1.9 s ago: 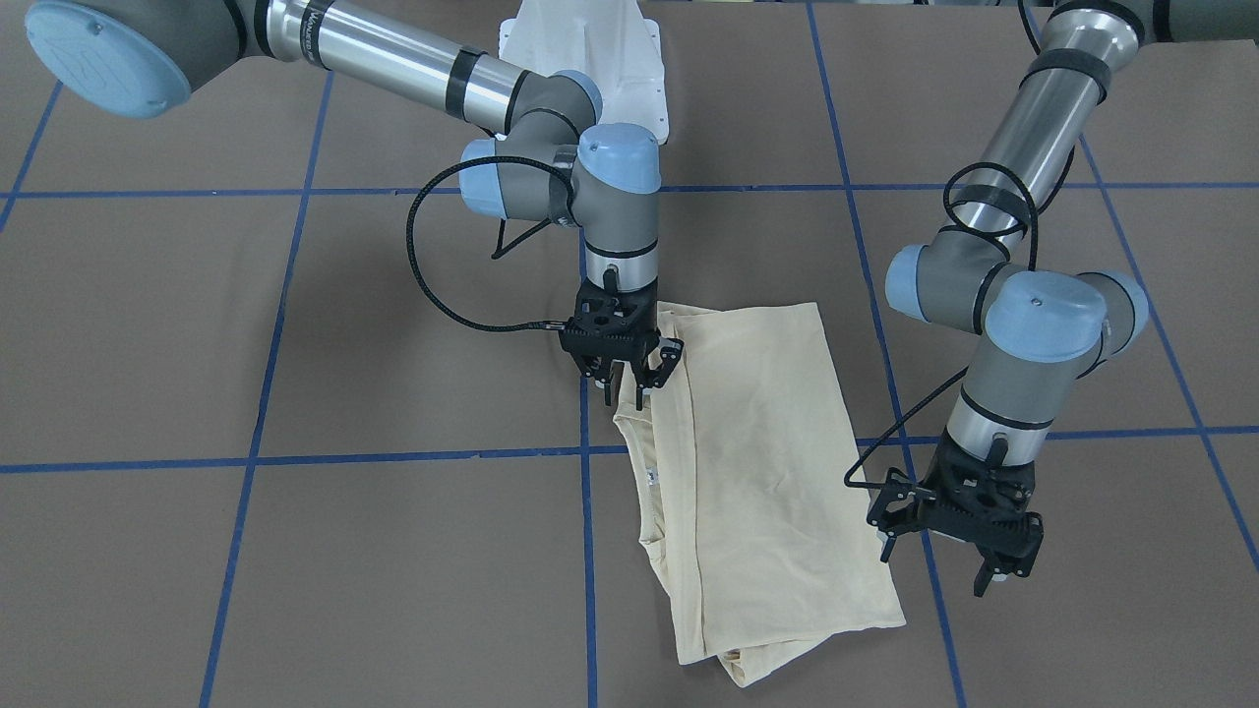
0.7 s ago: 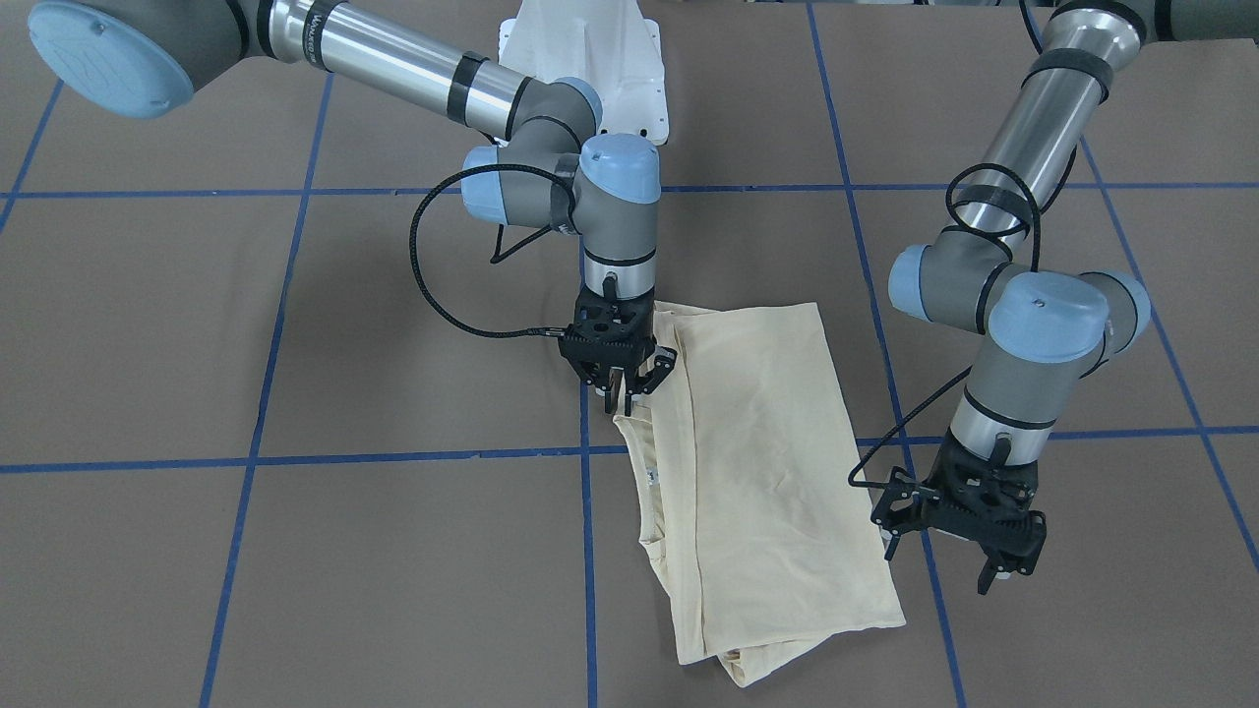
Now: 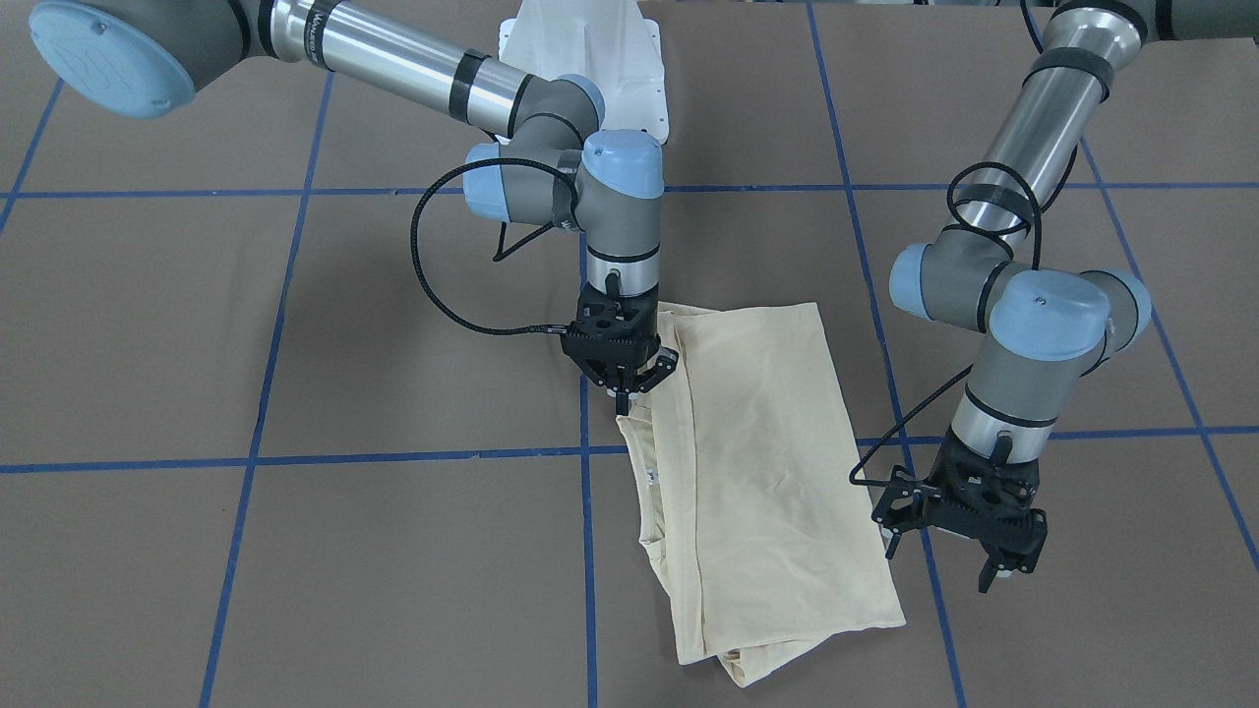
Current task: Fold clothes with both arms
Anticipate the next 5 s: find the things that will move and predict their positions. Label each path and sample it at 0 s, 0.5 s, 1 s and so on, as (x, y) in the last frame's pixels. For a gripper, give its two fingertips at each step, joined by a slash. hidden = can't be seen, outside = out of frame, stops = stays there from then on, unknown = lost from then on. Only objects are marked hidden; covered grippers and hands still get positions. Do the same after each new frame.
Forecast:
cream folded shirt: (759, 484) (678, 444) (623, 418) (615, 414) (608, 411) stops
robot's left gripper: (978, 585)/(892, 554) (976, 584)/(891, 553) (975, 584)/(889, 552) (974, 583)/(888, 552) (974, 583)/(889, 552) (974, 583)/(889, 552) (977, 581)/(892, 550) (976, 581)/(892, 550) (975, 578)/(891, 548) (972, 575)/(888, 544) (945, 525)/(863, 498)
robot's right gripper: (624, 412)/(624, 412) (550, 378)/(550, 378) (486, 330)/(485, 330) (509, 326)/(473, 323) (569, 335)/(502, 322) (569, 341)/(503, 328) (559, 339)/(494, 327) (531, 342)/(465, 331) (446, 332)/(376, 323) (447, 329)/(375, 321) (495, 353)/(421, 351)

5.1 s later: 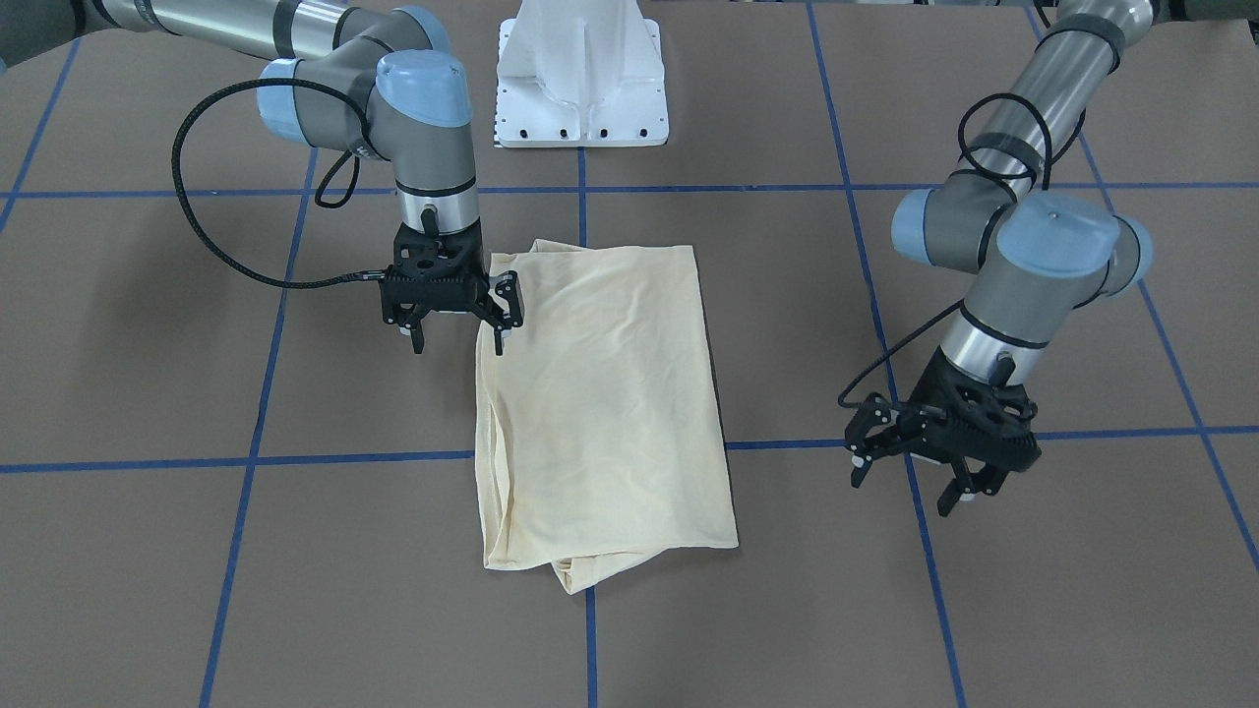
robot's left gripper: (937, 510)/(857, 483) (822, 344)/(752, 327) (727, 264)/(668, 258) (702, 262)/(667, 261) (700, 265)/(665, 263) (698, 262)/(663, 261) (687, 257)/(659, 256) (669, 252)/(668, 252) stops
robot's right gripper: (498, 353)/(424, 351) (491, 341)/(417, 341) (486, 337)/(411, 337) (486, 336)/(411, 336) (486, 337)/(411, 336) (486, 336)/(412, 336) (486, 336)/(412, 336) (491, 333)/(418, 331) (529, 301)/(468, 290) (547, 286)/(493, 272) (561, 297)/(516, 284)

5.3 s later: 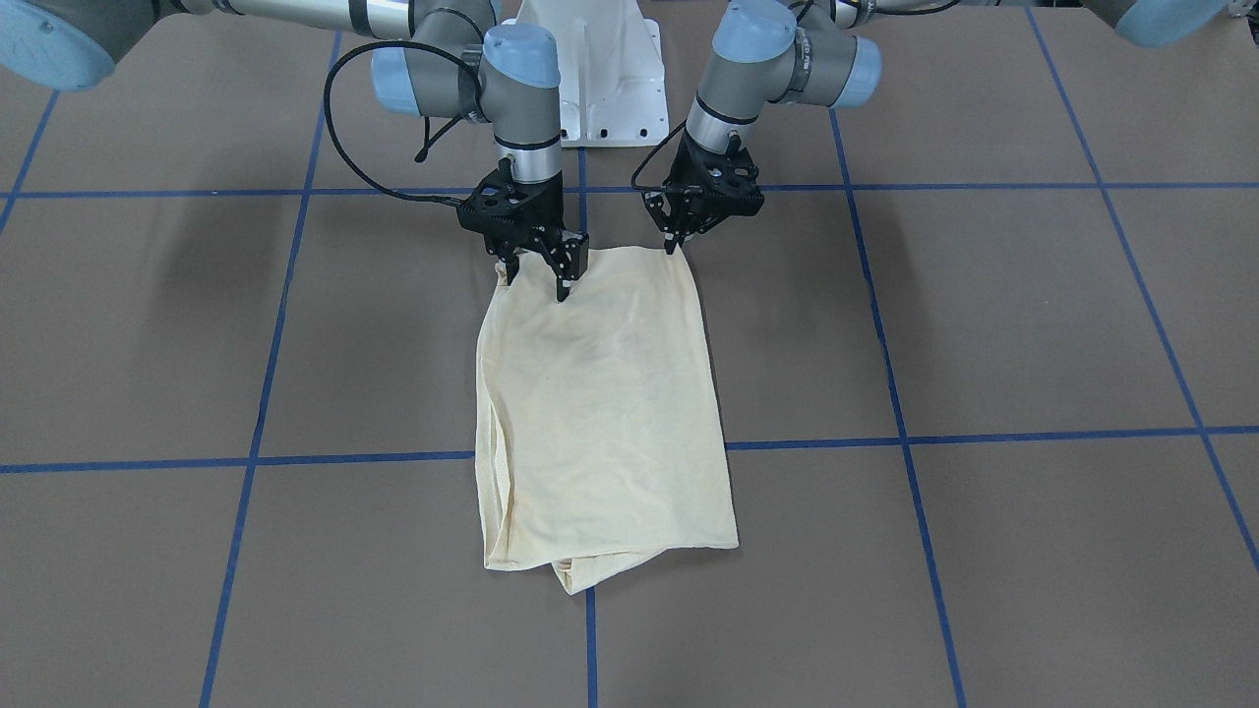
cream folded shirt: (602, 411) (602, 412) (602, 412) (600, 402) (596, 384) (584, 328) (575, 294) (577, 331) (579, 358) (580, 366) (580, 372)
robot's left gripper: (670, 252)/(669, 252) (670, 252)/(669, 252) (670, 252)/(668, 252) (667, 250)/(666, 250) (648, 202)/(647, 201) (648, 109)/(647, 108) (665, 200)/(663, 200) (690, 326)/(689, 325) (709, 373)/(690, 371) (750, 379)/(679, 364) (759, 381)/(686, 364)
robot's right gripper: (562, 298)/(518, 285) (564, 296)/(520, 283) (547, 293)/(529, 288) (538, 291)/(536, 291) (524, 240)/(522, 239) (511, 144)/(509, 144) (512, 232)/(509, 231) (525, 349)/(522, 348) (525, 418)/(508, 415) (574, 409)/(501, 398) (567, 408)/(495, 399)

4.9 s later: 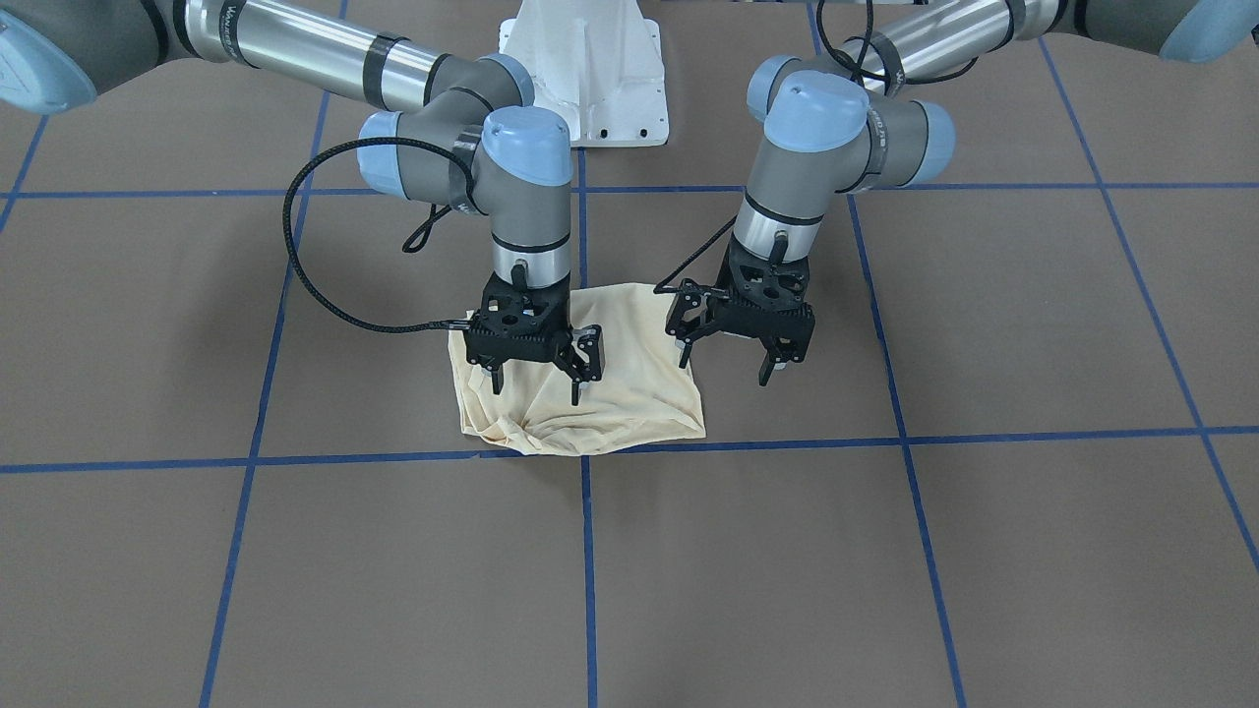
robot's left gripper: (759, 381)/(686, 364) (759, 381)/(686, 364) (758, 378)/(685, 361) (822, 322)/(747, 299) (1016, 268)/(928, 244) outside/(1200, 229) outside outside outside stops
robot's right gripper: (573, 402)/(502, 392) (514, 458)/(440, 450) (489, 487)/(411, 482) (408, 455)/(322, 457) (152, 366)/(51, 378) outside outside outside outside stops

